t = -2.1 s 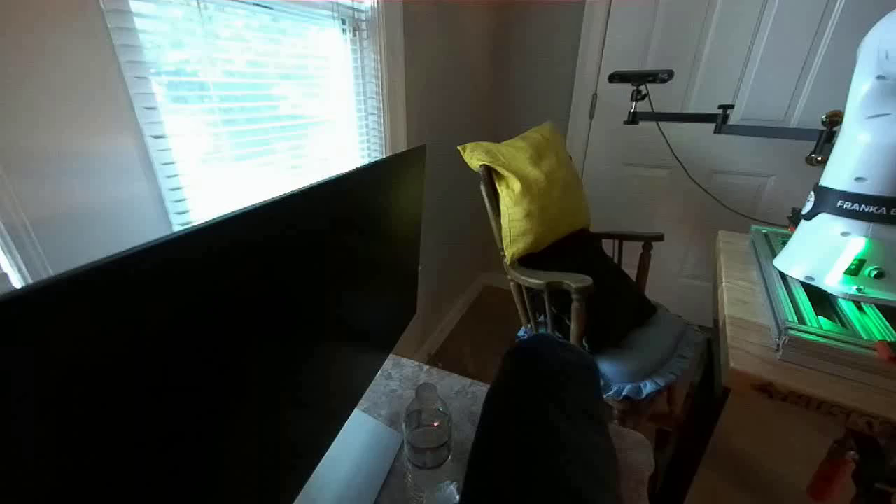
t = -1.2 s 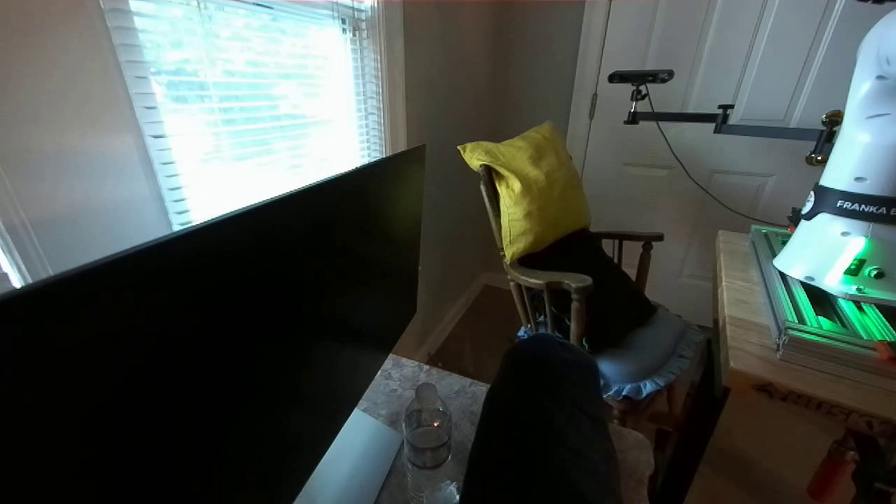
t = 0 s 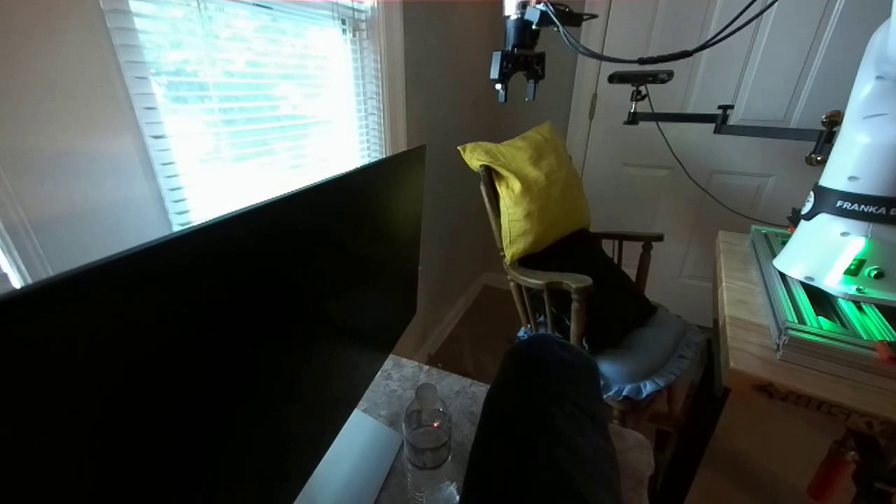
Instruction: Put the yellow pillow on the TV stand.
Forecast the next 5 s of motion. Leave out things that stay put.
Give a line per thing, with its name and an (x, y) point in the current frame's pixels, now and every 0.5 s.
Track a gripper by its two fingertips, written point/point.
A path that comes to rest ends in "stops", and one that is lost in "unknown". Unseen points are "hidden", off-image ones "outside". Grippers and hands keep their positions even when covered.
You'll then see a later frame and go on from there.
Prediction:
yellow pillow: (533, 188) (533, 188) (533, 188) (533, 188) (533, 188) (533, 189) (534, 190) (535, 188) (535, 185) (540, 172) (554, 152)
gripper: (530, 100)/(504, 103) (523, 120)/(497, 124) (525, 122)/(497, 127) (521, 124)/(493, 128) (524, 141)/(496, 147) (524, 152)/(498, 159) (517, 160)/(506, 163) (514, 165)/(514, 165) (519, 135)/(518, 135) (538, 93)/(538, 93) (572, 45)/(572, 45)

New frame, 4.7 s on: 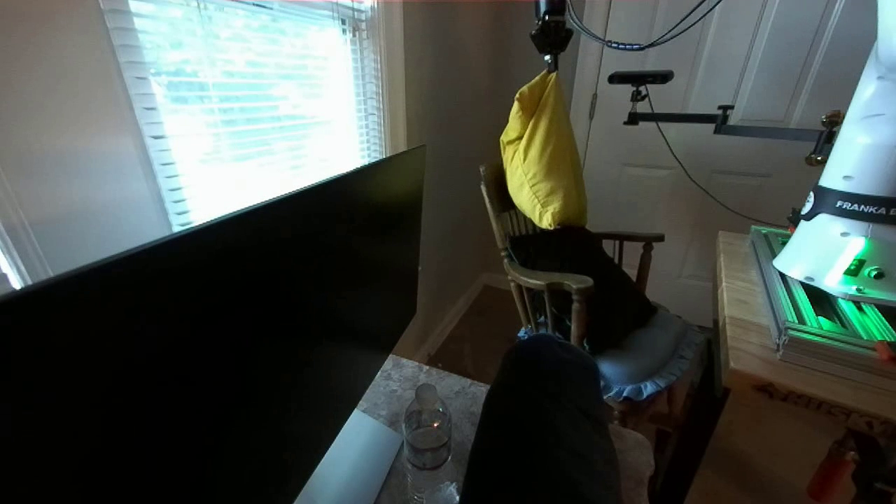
yellow pillow: (543, 157) (563, 148) (582, 139) (592, 132) (585, 128) (616, 130) (664, 137) (685, 144) (707, 151) (720, 162) (726, 174)
gripper: (554, 72)/(554, 72) (585, 24)/(585, 24) (608, 6)/(608, 6) (605, 13)/(605, 13) (598, 5)/(598, 5) outside outside outside outside outside outside

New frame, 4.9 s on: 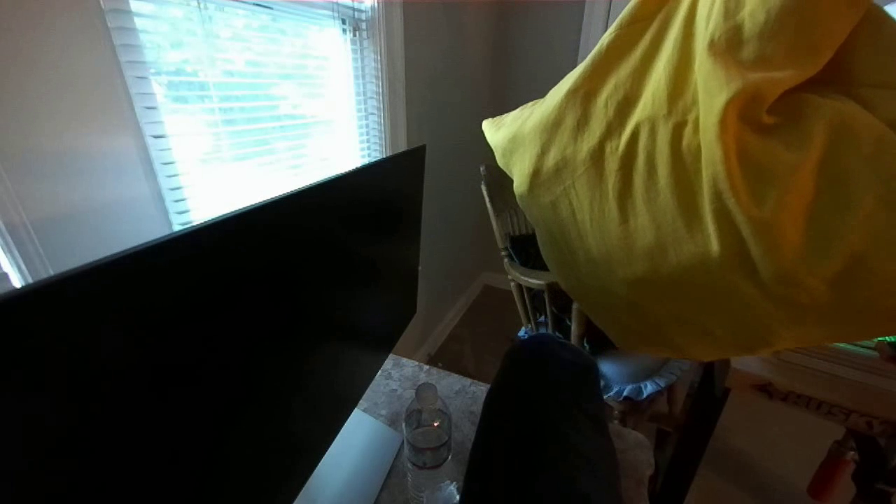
yellow pillow: (731, 168) (715, 190) (697, 200) (675, 214) (653, 244) (634, 283) (617, 303) (599, 321) (584, 354) (568, 387) (556, 407)
gripper: outside outside outside outside outside (597, 26)/(597, 26) (596, 39)/(597, 39) (580, 86)/(581, 86) (559, 146)/(560, 146) (542, 196)/(543, 196) (540, 243)/(540, 243)

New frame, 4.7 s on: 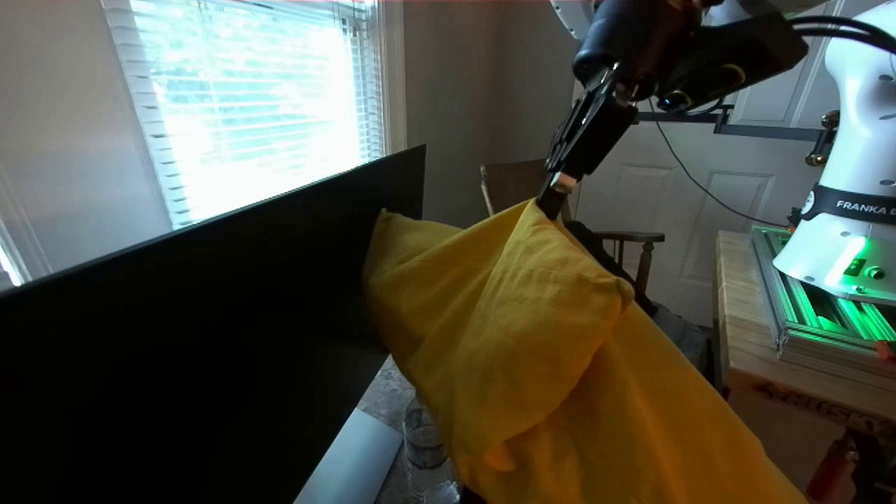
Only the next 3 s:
yellow pillow: (563, 398) (552, 411) (542, 424) (532, 437) stops
gripper: (543, 216)/(543, 216) (538, 250)/(539, 250) (543, 251)/(552, 258) (557, 159)/(578, 160) (585, 80)/(585, 80) (595, 64)/(583, 66) (596, 64)/(584, 66)

